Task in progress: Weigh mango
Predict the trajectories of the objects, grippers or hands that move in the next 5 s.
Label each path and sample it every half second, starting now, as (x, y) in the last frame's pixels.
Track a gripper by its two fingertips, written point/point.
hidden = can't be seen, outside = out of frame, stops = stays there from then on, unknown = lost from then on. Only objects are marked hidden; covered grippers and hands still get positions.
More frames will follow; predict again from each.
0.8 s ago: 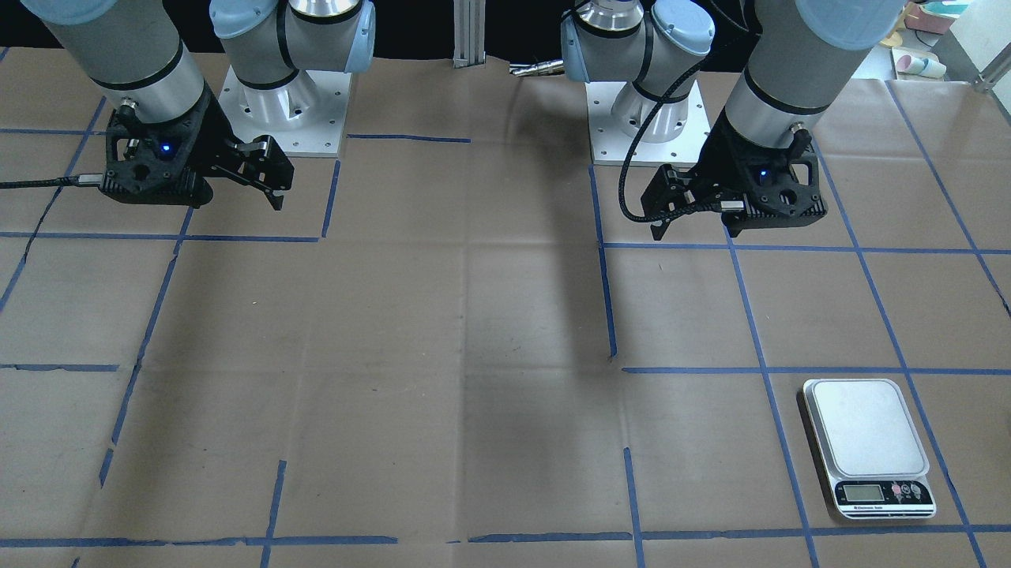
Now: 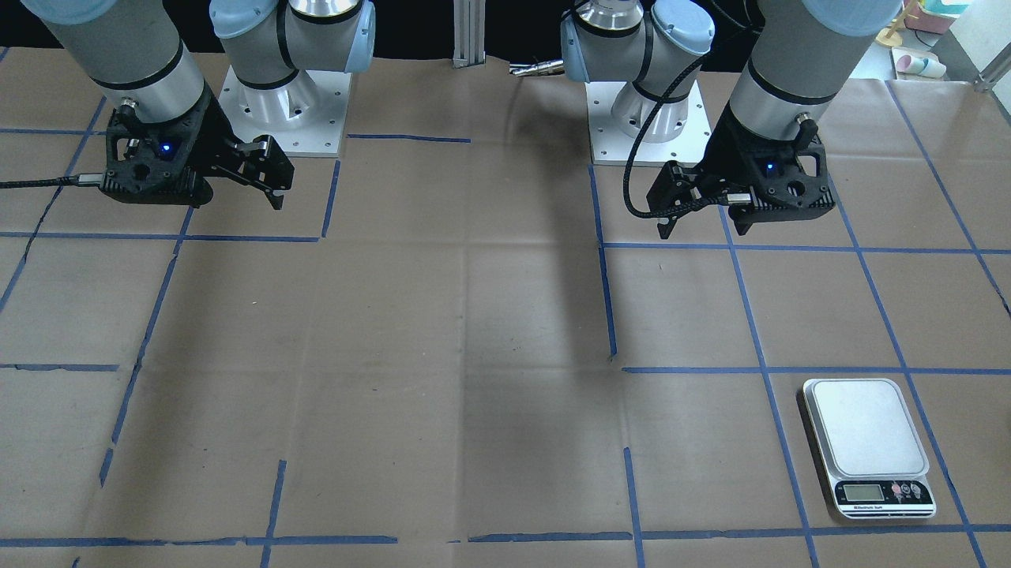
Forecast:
robot's left gripper: (734, 232)/(664, 236) (735, 230)/(667, 239) (736, 229)/(668, 238) (765, 232)/(696, 240) (900, 263)/(837, 270) outside/(979, 345) outside outside outside outside outside

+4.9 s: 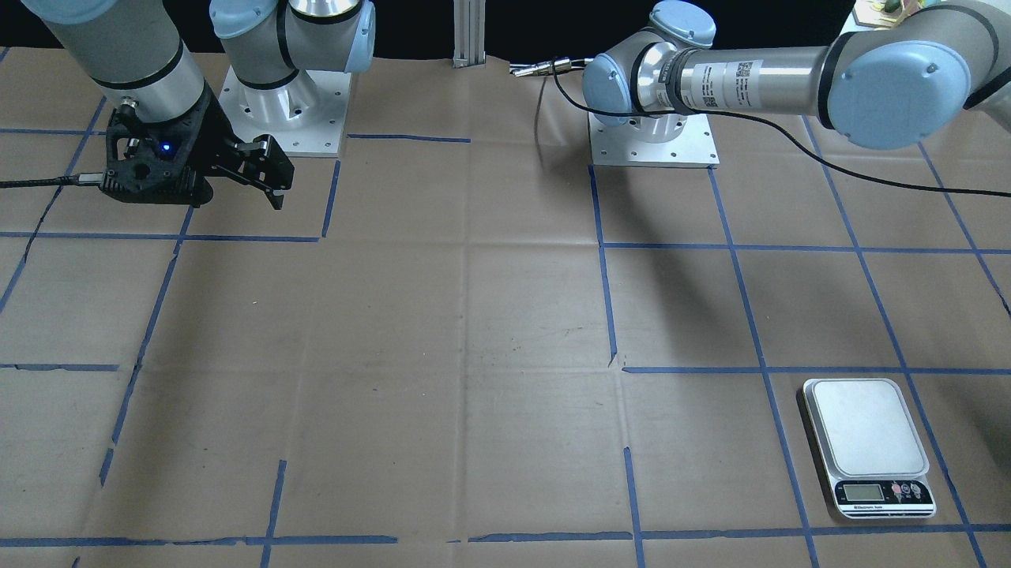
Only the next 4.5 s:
robot's left gripper: outside (980, 437)/(941, 435) (910, 432)/(872, 430) (899, 439)/(860, 436) (903, 431)/(856, 429) (953, 413)/(889, 412) (882, 341)/(808, 343) (751, 275)/(680, 274) (749, 259)/(675, 261) (737, 259)/(665, 259)

